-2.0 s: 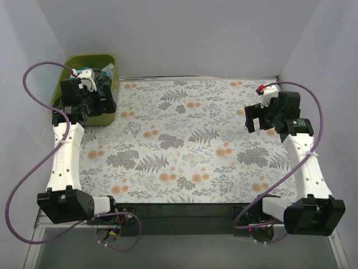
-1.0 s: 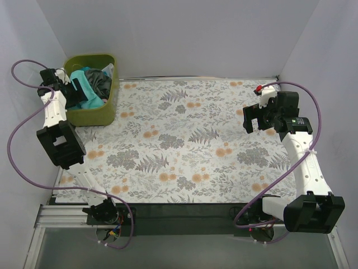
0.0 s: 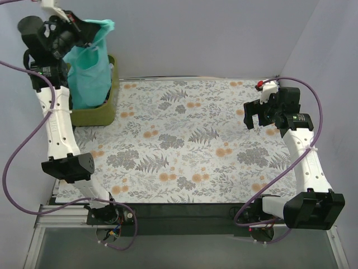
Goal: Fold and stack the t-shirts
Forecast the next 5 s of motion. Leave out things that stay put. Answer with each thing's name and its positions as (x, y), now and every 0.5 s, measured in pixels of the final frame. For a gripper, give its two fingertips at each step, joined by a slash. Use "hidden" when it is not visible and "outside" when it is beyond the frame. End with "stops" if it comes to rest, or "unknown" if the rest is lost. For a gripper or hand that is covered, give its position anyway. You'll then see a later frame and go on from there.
teal t-shirt: (89, 70) (137, 104) (174, 132) (166, 132) (157, 133) (155, 133) (168, 133) (179, 136) (189, 139) (185, 140) (177, 145)
robot's left gripper: (97, 24)/(99, 24) (159, 49)/(160, 50) (155, 119)/(158, 119) (133, 119)/(144, 120) (118, 115)/(131, 114) (120, 118)/(133, 116) (118, 121)/(132, 119) (128, 125)/(140, 129) (155, 125)/(164, 135) (151, 122)/(159, 130) (146, 147)/(147, 149)
robot's right gripper: (245, 120)/(265, 113) (246, 120)/(266, 113) (240, 125)/(258, 118) (217, 143)/(227, 136) (201, 147)/(209, 141) (176, 145)/(187, 135) (196, 136)/(196, 135) (211, 137)/(212, 136) (220, 141)/(230, 134) (216, 158)/(222, 147) (215, 156)/(216, 155)

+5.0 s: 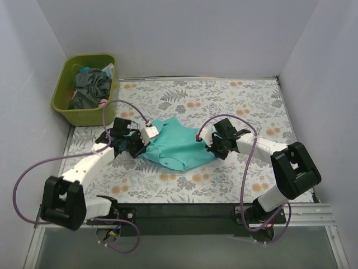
teal t-shirt: (177, 145) (174, 148) (171, 150) (170, 150) (167, 142) (191, 109) (201, 114) (192, 141) (191, 139) (187, 129) (188, 128)
robot's left gripper: (145, 149)/(146, 152) (138, 152)/(143, 164) (149, 152)/(151, 162) (149, 155)/(150, 159) (145, 137)/(146, 138) (139, 90)/(140, 91) (110, 88)/(112, 91) (133, 87)/(135, 88) (141, 95)/(145, 96) (130, 107)/(137, 109) (128, 130)/(133, 132)
robot's right gripper: (216, 156)/(216, 155) (220, 159)/(222, 153) (211, 168)/(212, 156) (208, 162)/(208, 161) (218, 147)/(219, 146) (245, 84)/(246, 83) (297, 74)/(299, 72) (247, 82)/(249, 81) (224, 74)/(230, 66) (228, 112)/(233, 107) (229, 136)/(233, 132)

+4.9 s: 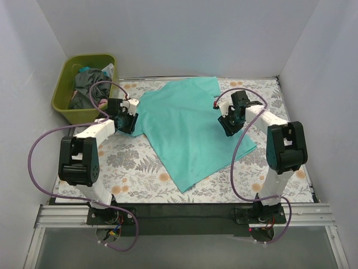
teal t-shirt: (187, 129) (192, 125) (195, 122) (195, 122) (196, 122) (195, 123) (193, 126) (192, 129) stops
robot's left gripper: (129, 128)/(134, 130) (140, 146)/(144, 149) (138, 132)/(147, 139) (144, 138)/(148, 141) (147, 115)/(150, 119) (135, 132)/(141, 136) (134, 144)/(137, 147) (145, 140)/(151, 146) (141, 154)/(146, 158) (151, 140)/(157, 145) (146, 131)/(152, 134)
robot's right gripper: (227, 135)/(232, 132) (238, 114)/(244, 109) (221, 128)/(229, 120) (212, 159)/(217, 153) (215, 164)/(221, 158) (217, 162)/(221, 157) (228, 155)/(232, 151) (233, 146)/(238, 141) (235, 154)/(240, 150) (236, 146)/(242, 140) (238, 162)/(241, 159)

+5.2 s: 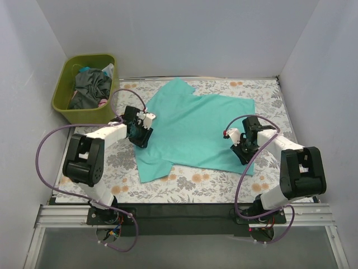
robot's left gripper: (142, 144)/(147, 147) (139, 145)/(147, 149) (145, 90)/(156, 92) (148, 96)/(155, 97) (151, 92)/(157, 93) (154, 92)/(160, 92) (156, 91)/(161, 92) (156, 91)/(161, 92) (159, 91)/(160, 91) (155, 88)/(156, 88) (150, 86)/(151, 87)
robot's right gripper: (243, 164)/(246, 161) (245, 161)/(249, 155) (245, 108)/(253, 104) (244, 105)/(252, 103) (244, 100)/(252, 98) (244, 101)/(252, 99) (243, 99)/(250, 98) (245, 98)/(247, 97) (245, 98)/(246, 97) (248, 92)/(249, 92) (249, 94)/(250, 93)

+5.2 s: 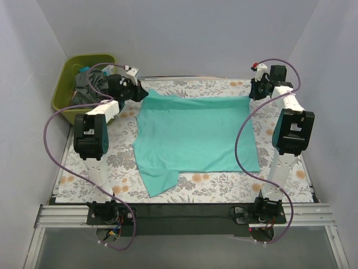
teal t-shirt: (191, 138) (191, 141) (190, 145) (190, 146) (190, 146) (190, 146) (190, 146) (190, 146) (189, 145) (189, 138) (189, 133)
robot's left gripper: (148, 93)/(149, 93) (146, 103)/(147, 104) (146, 117)/(147, 117) (144, 121)/(148, 123) (144, 106)/(149, 108) (148, 116)/(153, 117) (151, 121)/(152, 122) (148, 138)/(150, 144) (146, 120)/(151, 122) (145, 109)/(150, 111) (141, 109)/(147, 113)
robot's right gripper: (250, 96)/(250, 96) (248, 105)/(249, 105) (248, 109)/(249, 108) (245, 117)/(251, 114) (246, 103)/(251, 100) (240, 113)/(245, 111) (241, 121)/(245, 118) (242, 117)/(247, 115) (238, 118)/(243, 115) (235, 109)/(243, 106) (244, 114)/(255, 104)

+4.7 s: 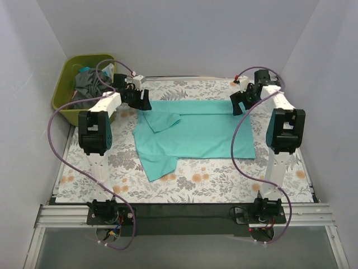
teal t-shirt: (189, 133) (189, 133) (189, 133) (189, 133) (189, 133) (187, 138) (188, 135) (192, 128) stops
robot's left gripper: (143, 106)/(152, 108) (141, 132)/(145, 137) (144, 153)/(147, 159) (142, 159)/(146, 165) (144, 160)/(145, 162) (141, 167)/(142, 169) (139, 154)/(140, 156) (140, 135)/(141, 136) (140, 128)/(141, 129) (140, 120)/(144, 124) (141, 140)/(147, 145)
robot's right gripper: (234, 114)/(247, 107) (245, 139)/(251, 131) (245, 156)/(249, 149) (248, 161)/(252, 154) (249, 158)/(250, 155) (252, 156)/(252, 155) (254, 147)/(254, 145) (250, 130)/(251, 129) (247, 124)/(248, 123) (245, 126)/(249, 119) (244, 132)/(248, 127)

